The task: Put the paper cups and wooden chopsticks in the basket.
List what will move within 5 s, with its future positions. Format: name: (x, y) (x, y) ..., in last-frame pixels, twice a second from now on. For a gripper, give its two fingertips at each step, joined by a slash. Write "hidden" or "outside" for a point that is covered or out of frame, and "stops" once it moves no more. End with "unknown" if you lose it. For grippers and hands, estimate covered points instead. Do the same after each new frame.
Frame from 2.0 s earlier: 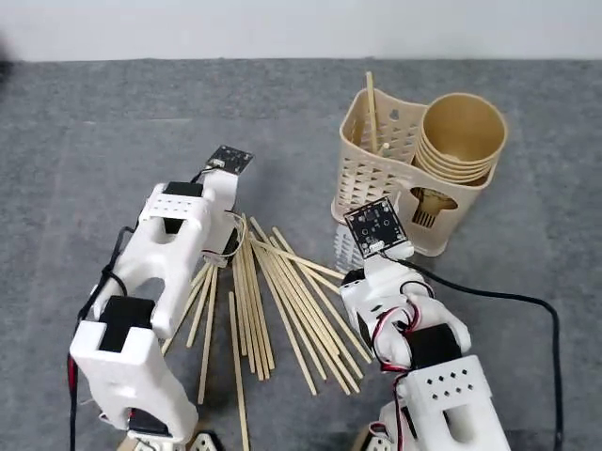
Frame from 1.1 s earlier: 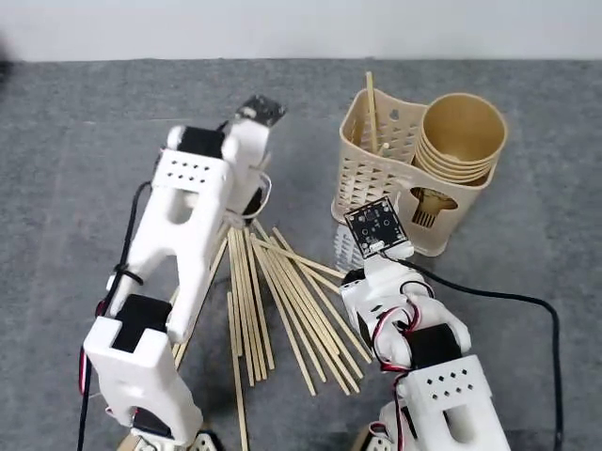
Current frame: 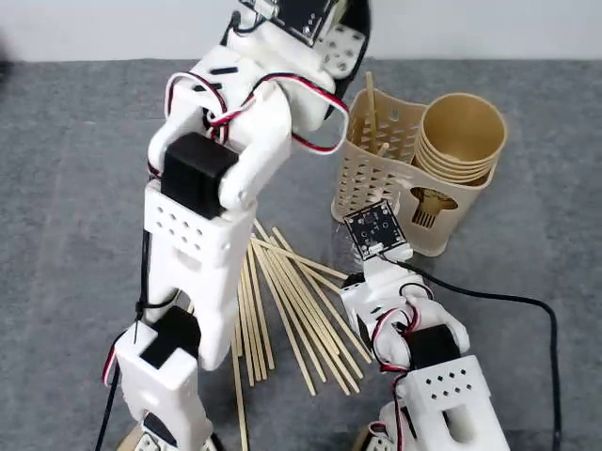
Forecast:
wooden chopstick: (340, 52) (390, 61) (389, 98) (380, 163) (379, 169) stops
wooden chopstick: (346, 33) (393, 47) (390, 89) (378, 164) stops
wooden chopstick: hidden hidden (184, 282) (184, 282) (184, 282) (184, 282) (184, 282) (197, 278) (206, 268) (207, 251) (213, 224)
wooden chopstick: (198, 310) (198, 310) (198, 310) (198, 310) (198, 310) (198, 310) (198, 310) (190, 310) (182, 305) (176, 293) (168, 282)
wooden chopstick: (182, 331) (182, 331) (182, 331) (182, 331) (182, 331) (182, 331) (182, 331) (175, 327) (168, 318) (164, 301) (160, 285)
wooden chopstick: (238, 375) (238, 375) (238, 375) (238, 375) (238, 375) (238, 375) (238, 375) (234, 375) (229, 376) (224, 376) (221, 377)
wooden chopstick: (233, 279) (233, 279) (233, 279) (233, 279) (233, 279) (233, 279) (233, 279) (241, 279) stops
left gripper: (348, 3)/(363, 5) (400, 0)/(415, 3) (379, 25)/(403, 31) (301, 42)/(339, 52) (202, 125)/(238, 131) (177, 221)/(220, 232) (171, 269)/(209, 282) (185, 277)/(207, 288) (197, 271)/(209, 280) (200, 253)/(211, 263) (208, 225)/(219, 234)

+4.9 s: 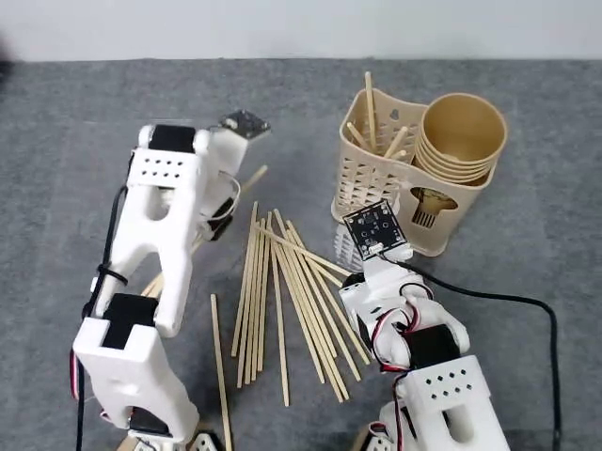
wooden chopstick: (206, 232) (240, 192) hidden hidden hidden hidden (385, 158) stops
wooden chopstick: (169, 282) (164, 284) (173, 300) hidden hidden hidden (173, 300) stops
wooden chopstick: (160, 285) hidden hidden (282, 263) (265, 315) (248, 368) (230, 420) (213, 425) (204, 430) stops
left gripper: (204, 231)/(215, 241) (224, 200)/(235, 210) (268, 127)/(281, 137) (340, 34)/(356, 36) (319, 42)/(343, 46) (298, 51)/(330, 56) (277, 59)/(318, 67) (186, 158)/(214, 162) (133, 243)/(152, 245) (137, 288)/(154, 290) (142, 303)/(159, 305)
right gripper: (352, 279)/(369, 274) (352, 279)/(369, 274) (352, 279)/(369, 274) (351, 281)/(368, 276) (351, 281)/(368, 276) (351, 281)/(368, 276) (351, 281)/(368, 276) (342, 301)/(362, 289) (328, 303)/(351, 285) (312, 282)/(335, 261) (310, 267)/(328, 251)

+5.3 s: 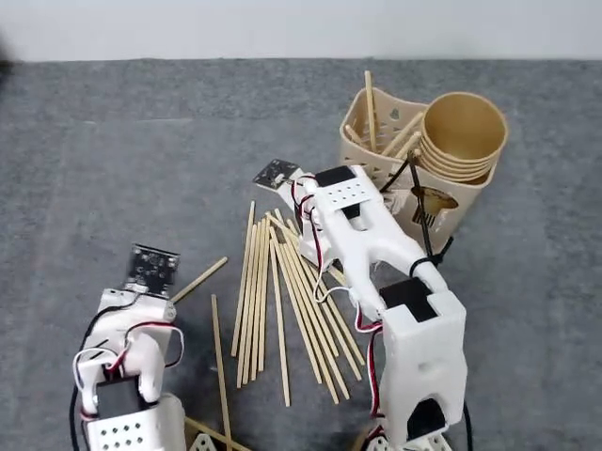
wooden chopstick: (385, 156) (385, 157) (385, 157) hidden (385, 157) (385, 157) hidden hidden hidden hidden (388, 169)
wooden chopstick: (325, 263) (314, 262) (295, 184) (346, 66) (372, 65) (385, 82) hidden hidden hidden hidden (392, 139)
wooden chopstick: (369, 307) (360, 304) (340, 252) hidden (380, 99) (382, 121) hidden hidden hidden hidden (395, 146)
right gripper: (313, 261)/(325, 251) (303, 262)/(313, 252) (286, 182)/(297, 173) (327, 37)/(347, 29) (365, 5)/(383, 2) (379, 52)/(395, 52) (369, 83)/(392, 80) (354, 106)/(385, 99) (333, 157)/(364, 148) (310, 215)/(340, 203) (287, 272)/(316, 258)

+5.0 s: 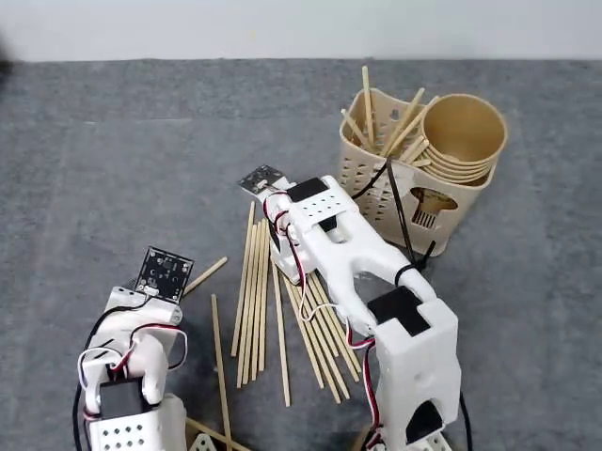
wooden chopstick: (244, 279) (236, 279) (230, 278) stops
wooden chopstick: (325, 298) (328, 300) (339, 291) (353, 292) stops
wooden chopstick: (306, 283) (314, 281) (315, 260) (313, 143) (352, 63) (376, 80) (392, 115) (404, 136) (408, 136) stops
wooden chopstick: (323, 305) (315, 298) (312, 291) stops
left gripper: (148, 308)/(165, 313) (148, 308)/(165, 313) (148, 308)/(165, 313) (148, 308)/(165, 313) (148, 308)/(165, 313) (141, 308)/(159, 313) (132, 308)/(152, 313) (131, 302)/(152, 309) (139, 285)/(163, 301) (167, 271)/(192, 287) (187, 272)/(204, 285)
right gripper: (287, 272)/(316, 258) (301, 275)/(316, 265) (301, 252)/(313, 243) (300, 140)/(316, 132) (339, 34)/(356, 30) (360, 72)/(382, 67) (376, 141)/(403, 136) (384, 204)/(413, 198) (381, 257)/(409, 253) (386, 270)/(412, 266) (388, 271)/(412, 267)

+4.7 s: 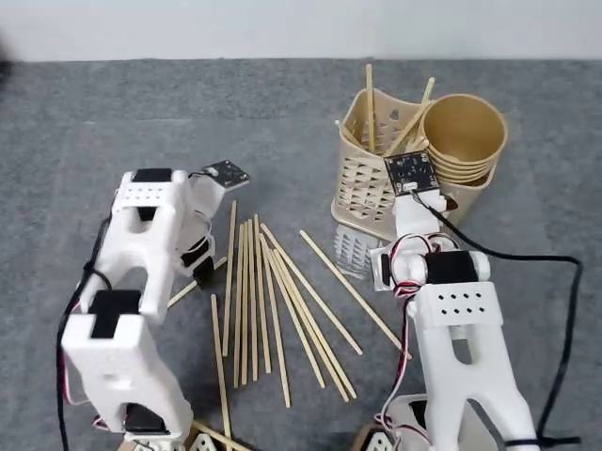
wooden chopstick: (173, 300) (172, 300) (171, 249) hidden (372, 75) (384, 116) (394, 140) stops
wooden chopstick: (221, 377) (221, 377) (221, 377) (221, 377) (221, 377) (221, 377) (221, 377) (221, 377) (221, 377) (214, 380) (145, 402)
wooden chopstick: (239, 305) (239, 305) (239, 305) (239, 305) (239, 305) (239, 305) (239, 305) (239, 305) (239, 305) (230, 305) (227, 300)
wooden chopstick: (245, 303) (245, 303) (245, 303) (245, 303) (245, 303) (245, 303) (245, 303) (245, 303) (245, 303) (236, 303) (232, 297)
left gripper: (181, 270)/(204, 287) (191, 274)/(203, 285) (195, 220)/(207, 228) (248, 126)/(261, 132) (361, 21)/(376, 24) (385, 32)/(407, 40) (307, 79)/(338, 85) (258, 158)/(291, 166) (220, 246)/(255, 257) (225, 264)/(244, 271) (237, 266)/(251, 272)

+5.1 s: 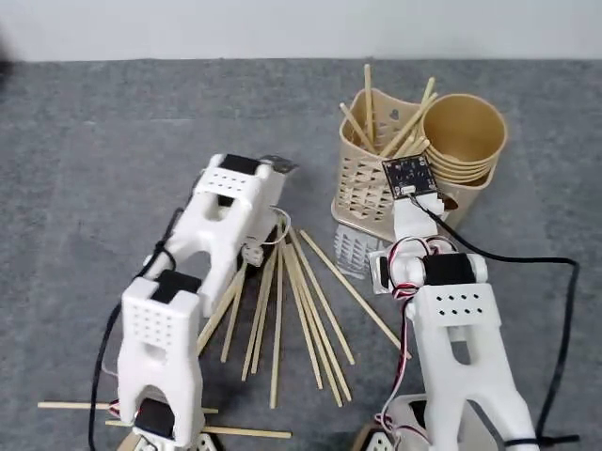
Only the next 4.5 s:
wooden chopstick: (240, 285) (249, 246) (259, 207) (247, 195) hidden (221, 189) stops
wooden chopstick: (227, 299) (232, 226) (237, 153) (290, 61) (371, 61) (376, 108) (363, 169) stops
wooden chopstick: (231, 296) (238, 223) (244, 150) (294, 59) (376, 59) (382, 105) (396, 146) stops
left gripper: (239, 266)/(253, 272) (240, 202)/(256, 207) (242, 137)/(259, 142) (285, 11)/(306, 16) (376, 0)/(395, 0) (365, 49)/(400, 59) (226, 98)/(263, 105) (150, 216)/(179, 235) (68, 270)/(92, 283) (0, 296)/(26, 303)
right gripper: (387, 272)/(411, 269) (387, 272)/(411, 269) (387, 272)/(411, 269) (387, 272)/(411, 269) (387, 272)/(411, 269) (387, 272)/(411, 269) (387, 272)/(411, 269) (387, 272)/(411, 269) (343, 294)/(368, 284) (263, 371)/(279, 350)

